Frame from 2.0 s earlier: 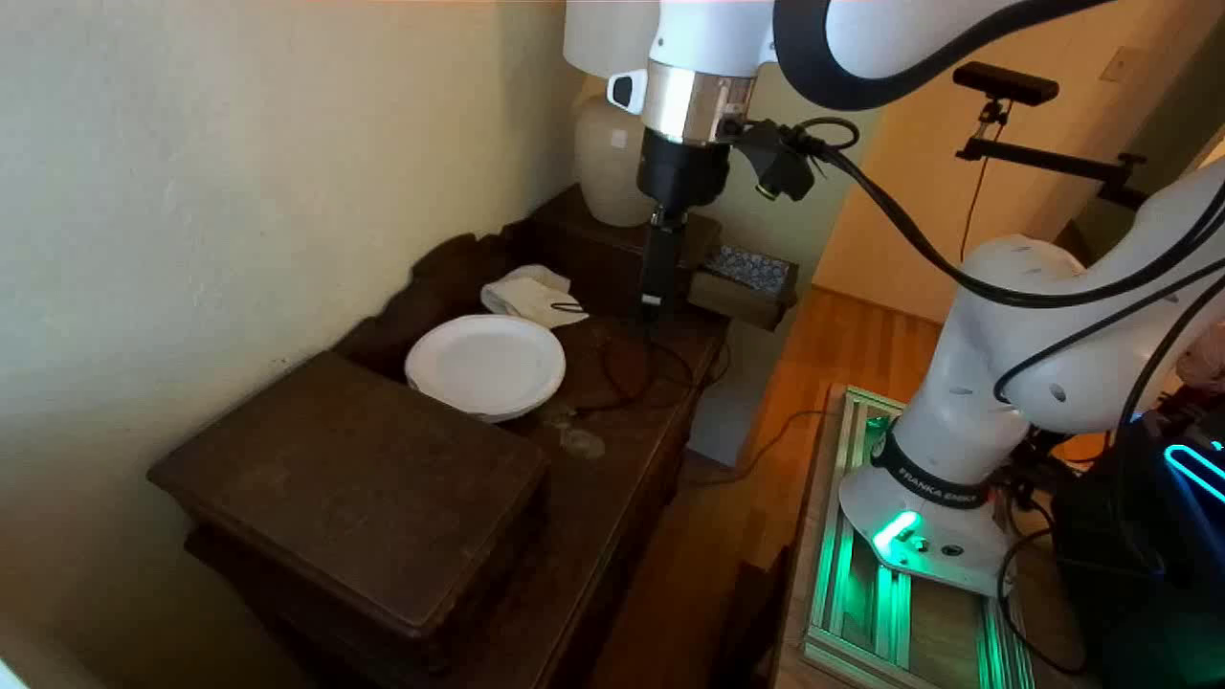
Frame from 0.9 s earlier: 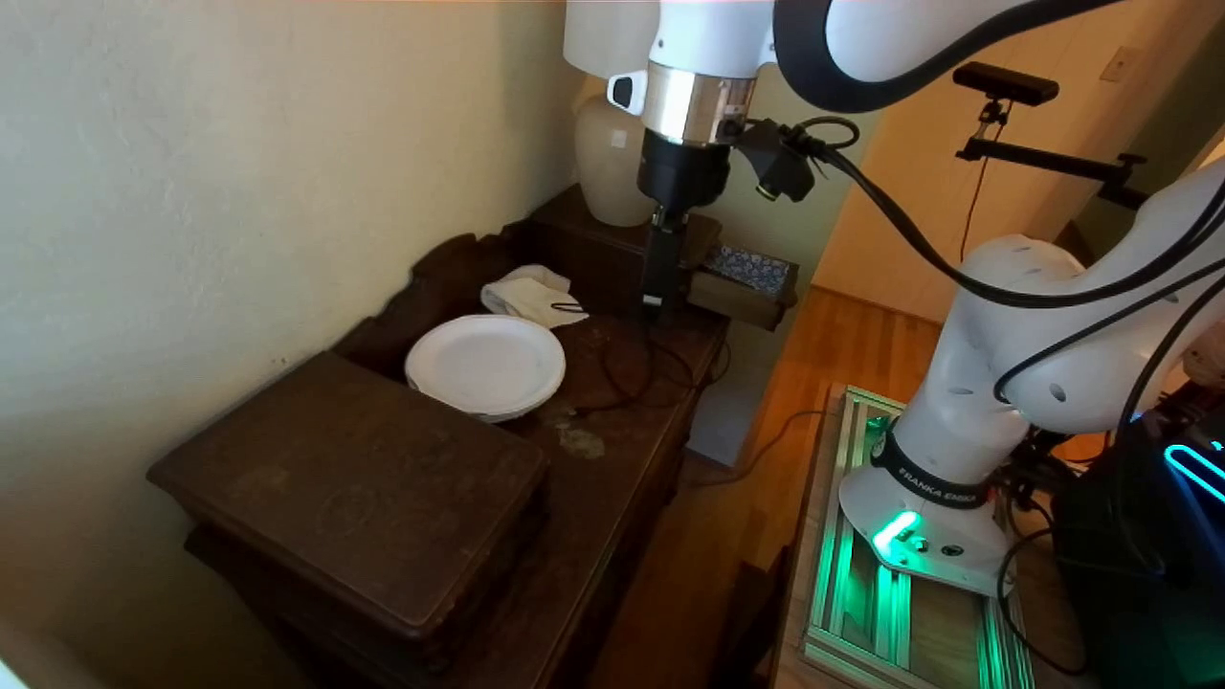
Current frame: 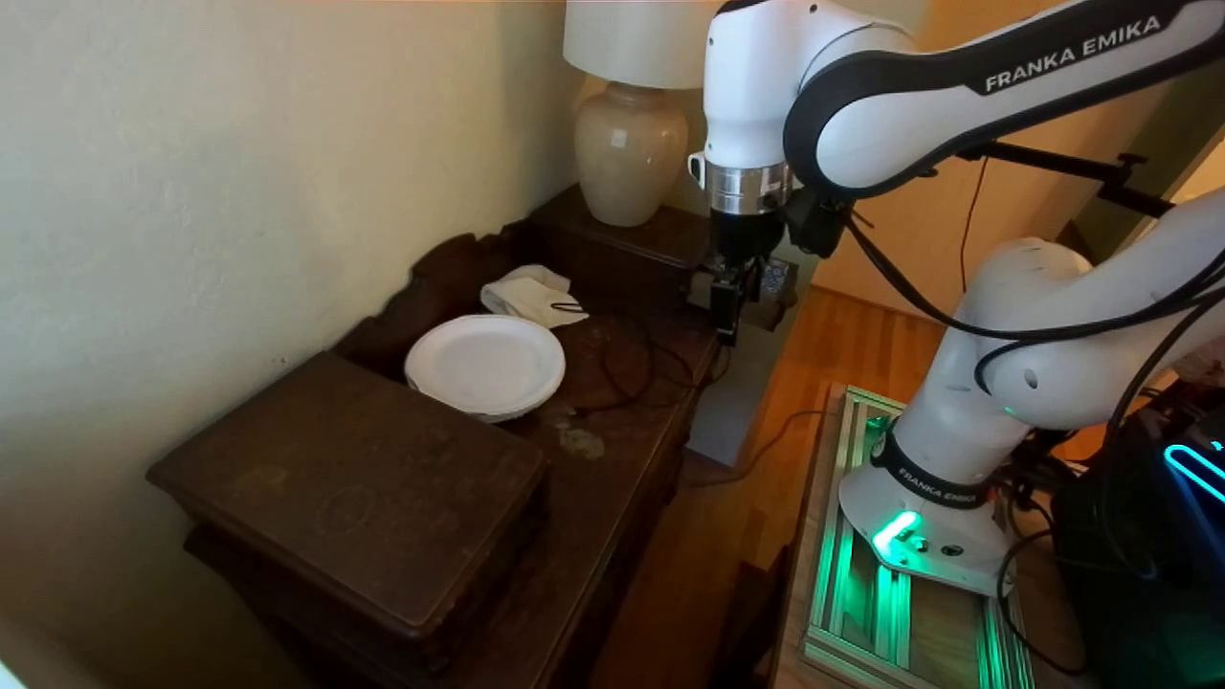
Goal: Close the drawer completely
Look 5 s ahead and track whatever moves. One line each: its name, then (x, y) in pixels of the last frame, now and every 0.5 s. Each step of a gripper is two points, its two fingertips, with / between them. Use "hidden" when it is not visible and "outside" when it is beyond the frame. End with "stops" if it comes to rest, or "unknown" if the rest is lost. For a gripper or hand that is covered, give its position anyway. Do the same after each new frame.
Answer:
gripper: (750, 300)/(727, 340) (751, 299)/(728, 339) (760, 282)/(734, 319) (774, 265)/(747, 297) (786, 294)/(762, 323) (822, 308)/(803, 341) (835, 318)/(808, 346) (828, 316)/(803, 345) (824, 311)/(799, 340) (830, 312)/(815, 335) (810, 308)/(807, 315)

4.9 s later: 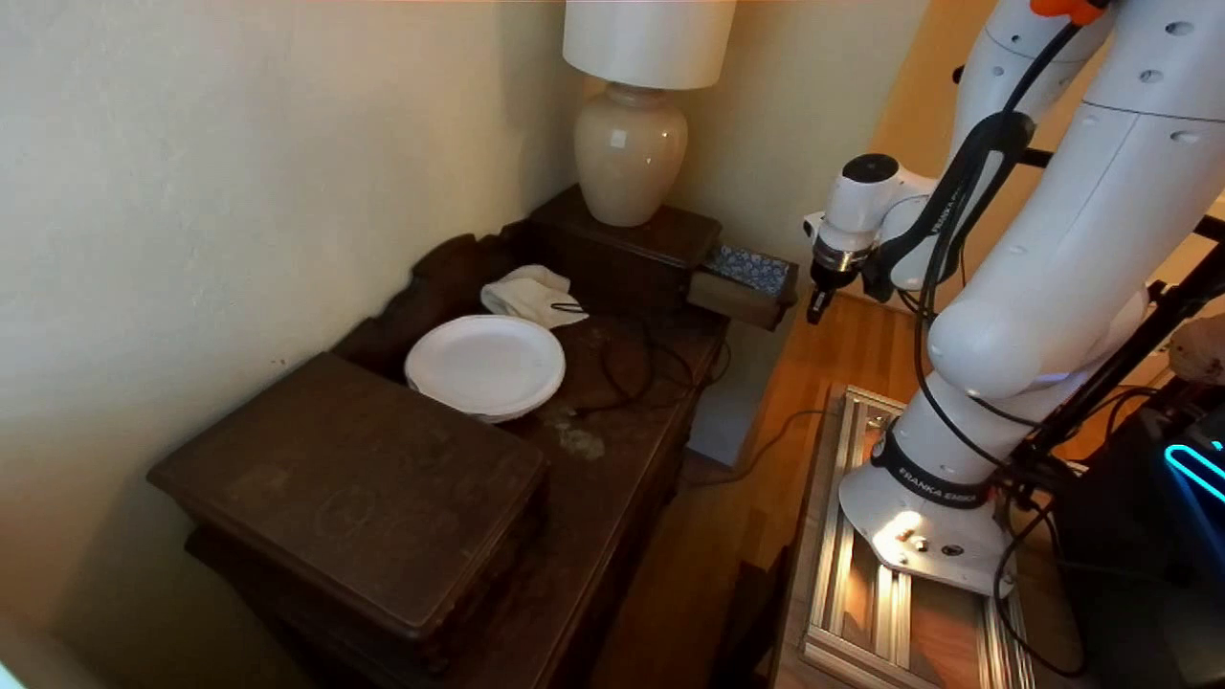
small wooden drawer with blue patterned lining: (739, 285) (739, 285) (739, 285) (739, 285) (738, 285) (721, 280) (677, 266) (670, 264) (664, 262) stops
gripper: (817, 310)/(812, 322) (802, 315)/(802, 315) (797, 313)/(797, 313) (793, 314)/(793, 314) (792, 314)/(792, 314) (773, 307)/(773, 307) (729, 283)/(729, 283) (725, 281)/(725, 281) (718, 274)/(718, 274) stops

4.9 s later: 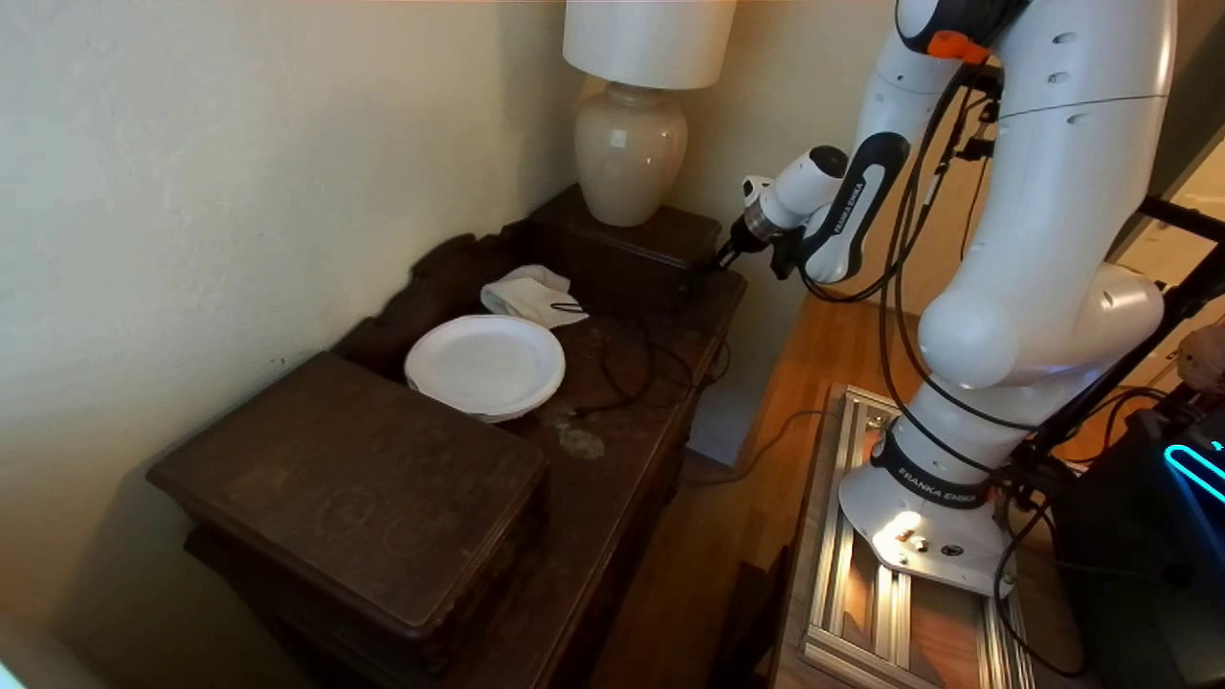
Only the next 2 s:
gripper: (711, 268)/(711, 269) (710, 268)/(710, 269) (724, 297)/(724, 297) (753, 320)/(749, 330) (785, 304)/(780, 322)

